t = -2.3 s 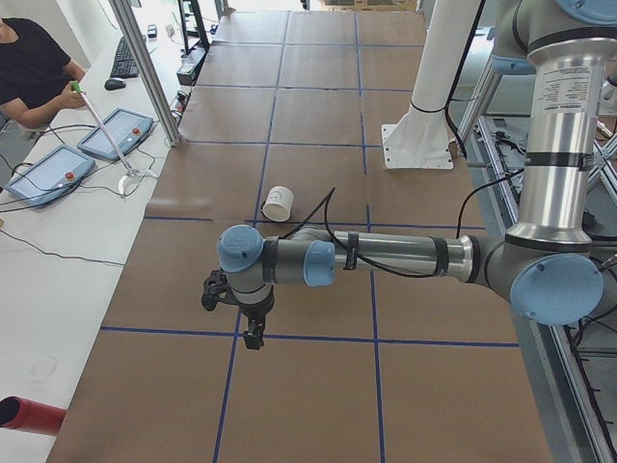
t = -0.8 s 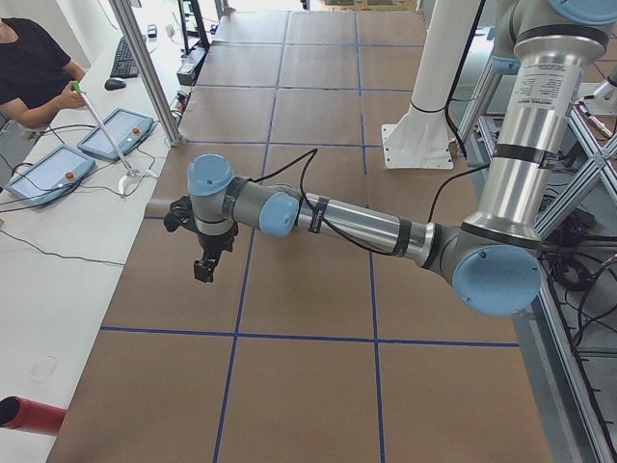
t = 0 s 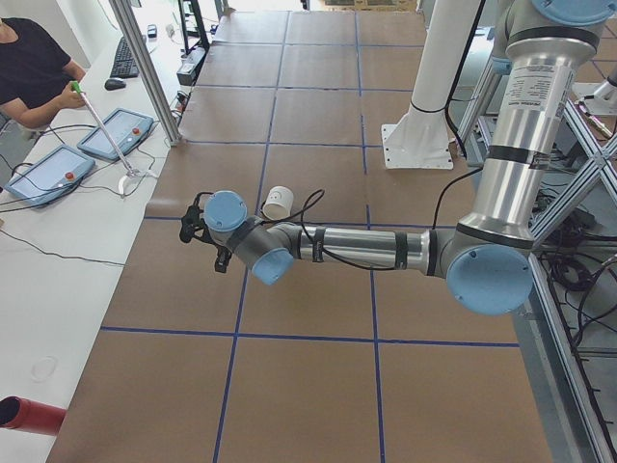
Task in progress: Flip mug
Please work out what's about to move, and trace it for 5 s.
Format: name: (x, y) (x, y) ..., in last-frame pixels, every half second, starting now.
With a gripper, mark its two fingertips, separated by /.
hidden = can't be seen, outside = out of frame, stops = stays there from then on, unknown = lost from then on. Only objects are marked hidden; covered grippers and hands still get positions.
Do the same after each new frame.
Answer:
robot's left gripper: (224, 263)/(233, 233) (241, 258)/(248, 228) (251, 260)/(260, 231) (255, 259)/(263, 230) (263, 249)/(268, 220) (271, 236)/(276, 208) (277, 222)/(282, 196) (270, 211)/(272, 185) (267, 206)/(268, 181) (270, 209)/(271, 184) (275, 208)/(276, 184)

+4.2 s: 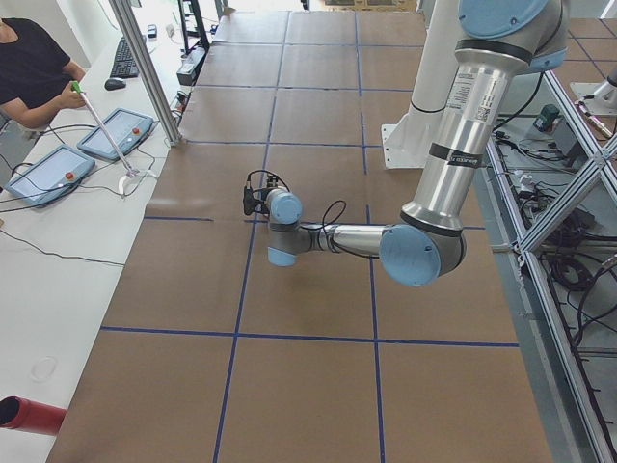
white mug with black handle: (278, 204) (279, 203) (280, 202) (281, 201) (281, 195) (281, 188) (279, 169) (275, 143) (275, 131) (280, 126) (288, 126)
robot's left gripper: (269, 207)/(269, 182) (273, 210)/(273, 185) (276, 206)/(277, 184) (278, 197)/(279, 188) (280, 186)/(280, 183) (283, 179)/(283, 178) (286, 162)/(286, 160) (278, 138)/(278, 137) (273, 120)/(273, 119) (285, 118)/(285, 117) (294, 119)/(294, 118)

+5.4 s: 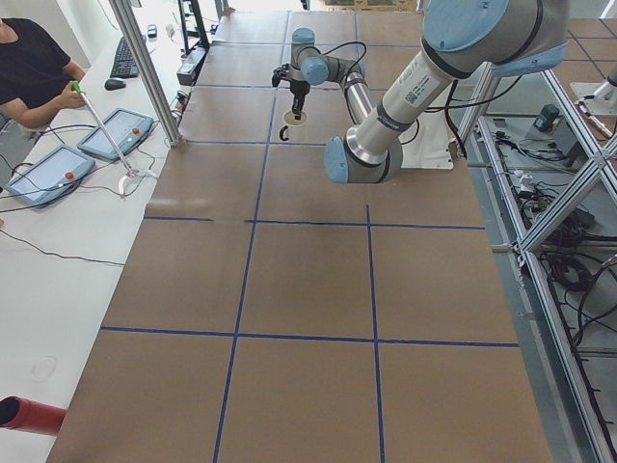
white mug with black handle: (294, 126) (299, 131) (303, 135) stops
robot's left gripper: (302, 125)/(302, 124) (305, 128)/(306, 127) (307, 129)/(308, 127) (301, 124)/(307, 112) (287, 112)/(296, 97) (254, 142)/(269, 126) (230, 212)/(248, 192) (245, 296)/(259, 266) (255, 332)/(266, 299) stops

